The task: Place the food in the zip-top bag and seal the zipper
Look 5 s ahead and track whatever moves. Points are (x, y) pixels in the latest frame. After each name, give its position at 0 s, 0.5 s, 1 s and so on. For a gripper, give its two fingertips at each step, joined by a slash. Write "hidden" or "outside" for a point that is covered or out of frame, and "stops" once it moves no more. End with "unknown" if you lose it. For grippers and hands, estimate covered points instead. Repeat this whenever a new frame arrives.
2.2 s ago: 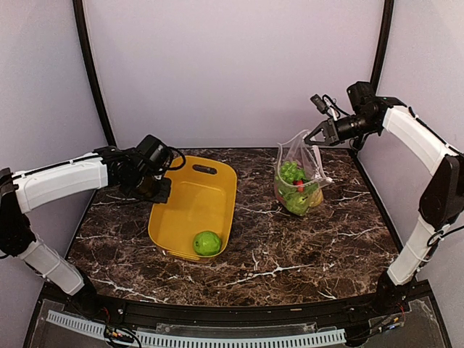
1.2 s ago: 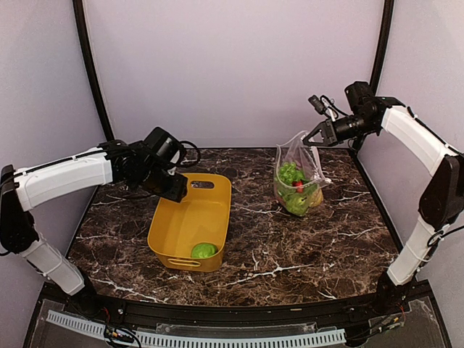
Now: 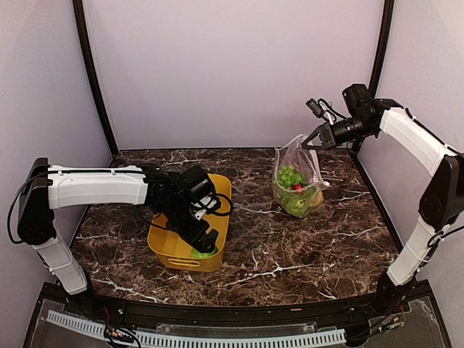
green apple: (204, 254) (201, 248) (201, 233) (247, 181) (290, 141) (300, 166) (289, 182) (292, 185) (297, 190) stops
robot's left gripper: (189, 235)/(213, 251) (190, 246)/(210, 259) (195, 226)/(212, 239) (228, 162)/(247, 172) (285, 137)/(303, 145) (290, 160)/(310, 169) (284, 153)/(313, 164) (288, 134)/(311, 154) (289, 189)/(294, 209) (287, 200)/(289, 217) (289, 206)/(289, 221)
robot's right gripper: (303, 146)/(303, 146) (304, 147)/(304, 147) (304, 147)/(305, 147) (303, 142)/(303, 142) (300, 141)/(300, 141) (301, 139)/(302, 139) (301, 139)/(301, 139) (301, 140)/(301, 140) (297, 145)/(297, 145) (294, 149)/(295, 149) (293, 151)/(294, 151)

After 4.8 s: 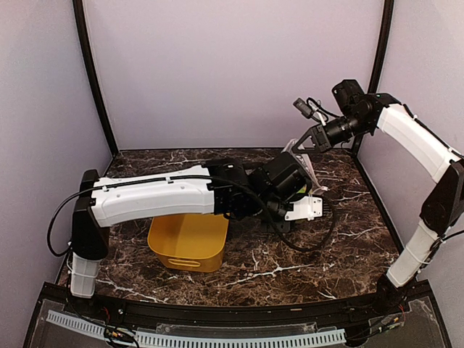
green apple: (297, 193) (297, 193) (302, 202) (303, 192) (300, 184) (299, 181) (298, 179) (292, 180) (282, 189) (280, 201) (279, 202)
clear zip-top bag: (296, 186) (295, 186) (294, 199) (295, 194) (295, 188) (294, 186) (294, 185) (288, 187) (279, 194) (276, 204) (276, 205)
robot's left gripper: (290, 205)/(290, 221) (286, 210)/(286, 211) (290, 183)/(290, 184) (286, 177)/(286, 178) (287, 163)/(288, 163) (290, 163)/(290, 163) (290, 162)/(290, 162) (279, 153)/(288, 161) (255, 127)/(278, 158) (288, 155)/(301, 188) (293, 159)/(301, 183)
robot's right gripper: (294, 151)/(294, 151) (294, 152)/(294, 152) (325, 115)/(328, 114) (334, 147)/(334, 144) (336, 173)/(336, 166) (324, 173)/(325, 168) (324, 168)/(325, 167) (316, 160)/(316, 159) (295, 171)/(294, 170) (297, 178)/(297, 176) (301, 177)/(301, 175)

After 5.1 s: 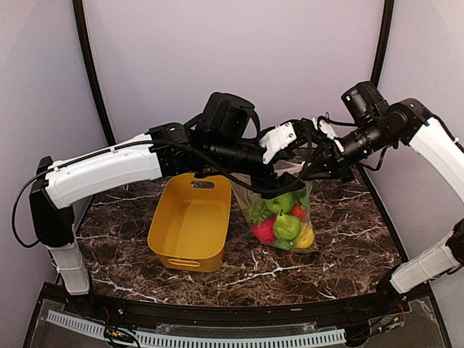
robot's left gripper: (293, 157)/(302, 186) (288, 159)/(295, 187) (291, 164)/(294, 180) (289, 167)/(289, 168) (275, 157)/(276, 159) (276, 164)/(276, 164) (277, 161)/(278, 161) (278, 162)/(278, 162) (278, 162)/(279, 163) (281, 147)/(291, 163) (290, 157)/(296, 166)
robot's right gripper: (302, 177)/(302, 175) (304, 176)/(303, 174) (306, 176)/(306, 174) (303, 179)/(302, 168) (307, 171)/(307, 166) (305, 160)/(305, 149) (300, 162)/(299, 152) (296, 159)/(295, 154) (291, 160)/(291, 160) (292, 164)/(292, 163) (293, 165)/(293, 165)

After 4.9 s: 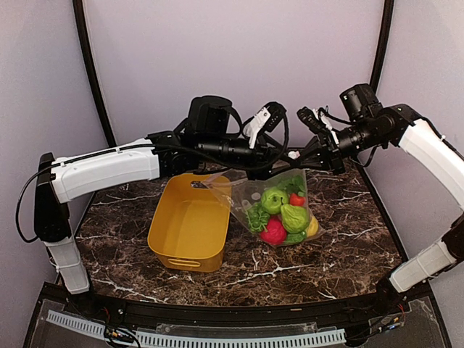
green apple: (274, 201) (274, 202) (274, 202) (287, 196) (295, 196) (299, 197) (300, 196) (298, 192) (295, 188) (275, 184) (263, 198)
clear zip-top bag: (270, 202) (270, 202) (270, 202) (287, 194) (296, 193) (301, 195) (303, 196) (301, 190) (299, 184) (279, 193) (264, 209)
robot's left gripper: (290, 155)/(296, 165) (293, 156)/(296, 163) (292, 158)/(294, 160) (282, 159)/(283, 160) (252, 175)/(253, 177) (250, 177)/(251, 179) (253, 174)/(254, 176) (263, 163)/(264, 165) (273, 131)/(274, 133) (252, 162)/(254, 166) (218, 135)/(235, 161)
robot's right gripper: (294, 165)/(294, 164) (293, 166)/(293, 166) (294, 166)/(293, 166) (312, 148)/(312, 148) (334, 135)/(334, 135) (334, 138)/(334, 134) (317, 172)/(314, 153) (313, 181)/(310, 158) (347, 117)/(351, 106) (349, 127)/(351, 118) (344, 132)/(348, 124)

